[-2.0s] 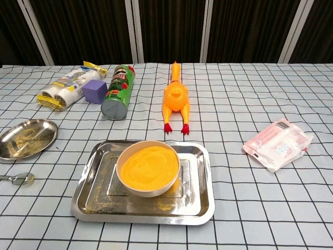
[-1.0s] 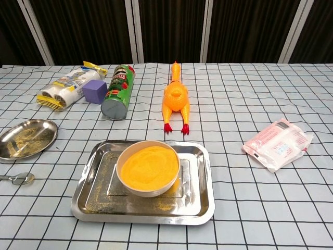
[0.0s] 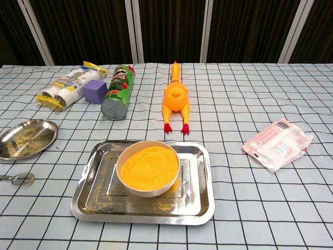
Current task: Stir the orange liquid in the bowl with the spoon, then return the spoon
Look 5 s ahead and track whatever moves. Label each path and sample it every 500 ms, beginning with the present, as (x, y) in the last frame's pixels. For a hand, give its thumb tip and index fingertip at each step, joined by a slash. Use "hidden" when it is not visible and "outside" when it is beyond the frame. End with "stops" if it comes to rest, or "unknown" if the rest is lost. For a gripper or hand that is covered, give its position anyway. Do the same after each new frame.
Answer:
metal spoon: (5, 178) (5, 178) (5, 178) (5, 178) (3, 179) (7, 176) (36, 138) (96, 131) (130, 145) (133, 154) (133, 154)
five-fingered robot hand: outside outside outside outside outside (0, 180)/(1, 170) (27, 141)/(30, 134) (83, 132)/(85, 126) (116, 143)/(119, 136) (116, 148)/(119, 137) (99, 143)/(102, 128)

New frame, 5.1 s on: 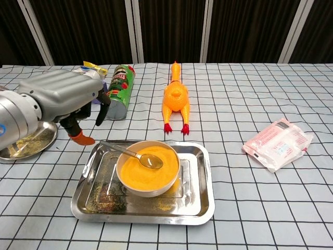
metal spoon: (133, 154) (133, 154) (133, 154) (133, 154) (134, 153) (134, 152) (134, 152) (134, 152) (135, 151) (132, 147) (126, 148)
five-fingered robot hand: (95, 142)/(98, 125) (102, 155)/(104, 140) (110, 156)/(112, 142) (116, 153)/(117, 141) (118, 150)/(118, 142) (119, 149)/(119, 141) (120, 148)/(120, 141) (121, 147)/(122, 140) (122, 148)/(122, 141) (118, 141)/(118, 136) (112, 142)/(111, 137)

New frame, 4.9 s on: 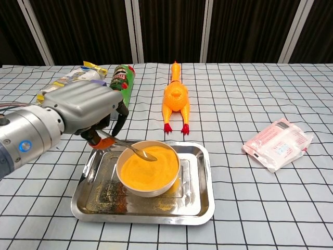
metal spoon: (129, 146) (113, 158) (121, 164) (119, 169) (118, 168) (121, 166) (125, 161) (122, 158) (111, 150) (105, 146) (110, 150)
five-fingered robot hand: (114, 140)/(113, 136) (97, 151)/(97, 146) (102, 159)/(104, 153) (97, 165)/(99, 158) (97, 165)/(99, 158) (100, 165)/(103, 159) (105, 162)/(109, 156) (101, 158)/(106, 152) (89, 147)/(95, 141) (84, 140)/(91, 133) (89, 142)/(97, 135)

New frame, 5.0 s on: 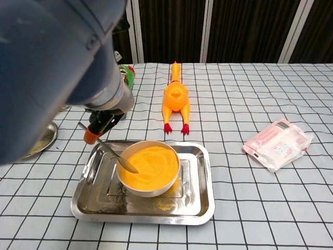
metal spoon: (110, 151) (120, 160) (128, 159) (133, 153) (132, 155) (127, 157) (123, 158) (126, 161) (132, 159) (127, 151) (126, 143)
five-fingered robot hand: (89, 142)/(98, 135) (99, 151)/(109, 144) (109, 148)/(118, 142) (116, 141)/(125, 136) (112, 146)/(121, 142) (106, 151)/(114, 144) (101, 153)/(109, 146) (104, 156)/(113, 149) (113, 155)/(120, 148) (107, 148)/(114, 141) (106, 141)/(112, 134)

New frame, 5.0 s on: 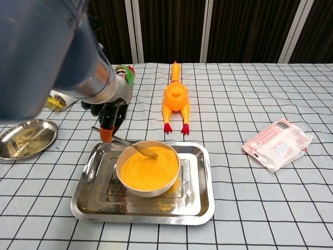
metal spoon: (126, 143) (129, 153) (125, 151) (122, 144) (123, 152) (125, 153) (122, 162) (126, 166) (128, 157) (121, 153) (115, 152)
five-fingered robot hand: (106, 141)/(112, 134) (108, 151)/(115, 144) (105, 149)/(111, 142) (102, 143)/(109, 136) (102, 151)/(110, 143) (103, 152)/(110, 144) (100, 160)/(107, 153) (105, 164)/(112, 157) (107, 156)/(113, 149) (100, 153)/(106, 146) (94, 152)/(99, 145)

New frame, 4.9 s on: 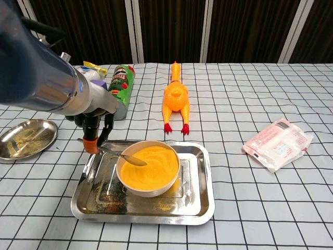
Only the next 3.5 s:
metal spoon: (114, 153) (118, 152) (113, 147) (56, 109) (21, 118) (17, 131) (13, 134) (12, 138)
five-fingered robot hand: (94, 152)/(98, 145) (97, 152)/(102, 144) (94, 146)/(97, 140) (40, 109)/(40, 104) (6, 120)/(4, 114) (3, 133)/(2, 127) (0, 134)/(0, 126) outside

